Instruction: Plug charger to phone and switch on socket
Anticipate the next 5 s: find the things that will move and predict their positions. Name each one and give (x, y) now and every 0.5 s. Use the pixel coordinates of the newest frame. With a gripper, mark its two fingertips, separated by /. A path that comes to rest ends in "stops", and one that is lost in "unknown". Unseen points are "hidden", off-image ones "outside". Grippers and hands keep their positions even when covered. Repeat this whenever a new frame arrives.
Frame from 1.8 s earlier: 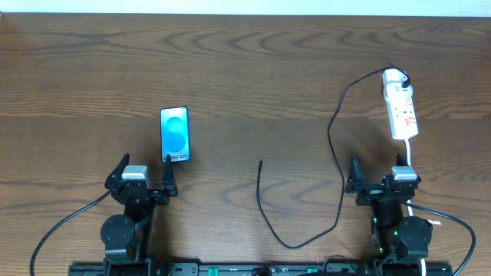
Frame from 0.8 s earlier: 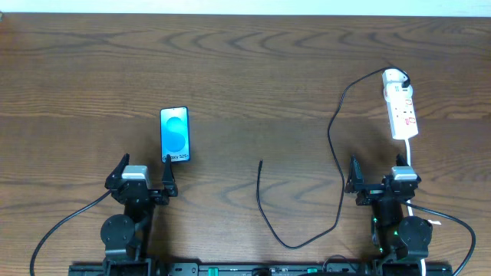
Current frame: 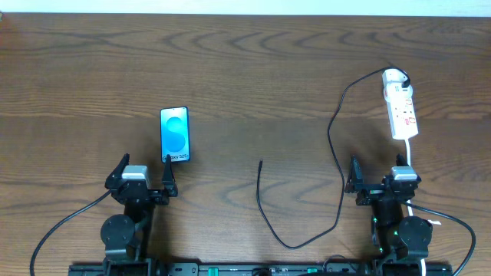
robot's left gripper: (130, 156)/(168, 157) (130, 156)/(168, 157) (130, 156)/(168, 157) (130, 156)/(168, 157) (130, 155)/(168, 157) (129, 154)/(167, 155) (122, 128)/(162, 129) (125, 104)/(164, 104) (122, 91)/(162, 91) (138, 103)/(174, 103) (139, 110)/(175, 109)

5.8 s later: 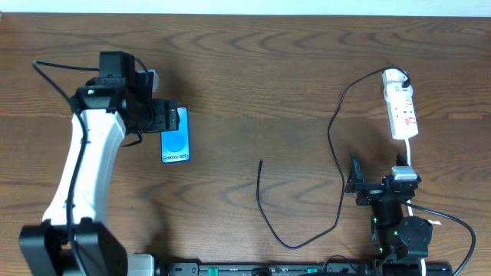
robot's left gripper: (143, 122)/(177, 120) (145, 123)/(179, 122) (145, 122)/(179, 121) (152, 122)/(186, 121) (157, 123)/(190, 122) (156, 124)/(191, 122) (157, 123)/(191, 122) (155, 123)/(189, 121) (157, 129)/(191, 126) stops

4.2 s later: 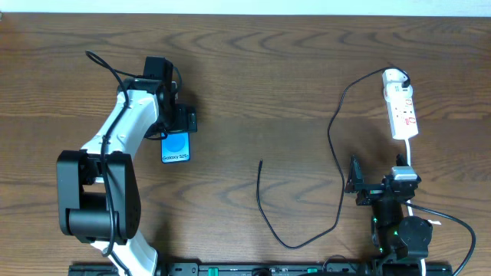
robot's left gripper: (156, 130)/(191, 128) (156, 131)/(190, 128) (156, 130)/(190, 127) (156, 129)/(190, 126) (152, 132)/(186, 128) (152, 133)/(186, 129) (152, 133)/(186, 129) (153, 133)/(187, 129) (159, 140)/(192, 137) (161, 139)/(194, 135) (160, 135)/(192, 132)

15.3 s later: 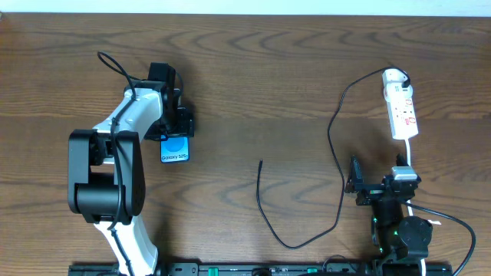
blue Galaxy phone: (174, 135) (174, 135) (174, 135) (174, 135) (174, 135) (174, 135) (177, 133) (194, 125) (211, 116) (226, 105) (236, 81)
robot's left gripper: (161, 135)/(188, 134) (161, 135)/(187, 134) (162, 135)/(187, 134) (162, 135)/(187, 134) (162, 135)/(187, 134) (162, 135)/(187, 134) (161, 135)/(186, 134) (157, 126)/(184, 126) (192, 126)/(214, 120) (223, 106)/(235, 93) (234, 88)/(238, 66)

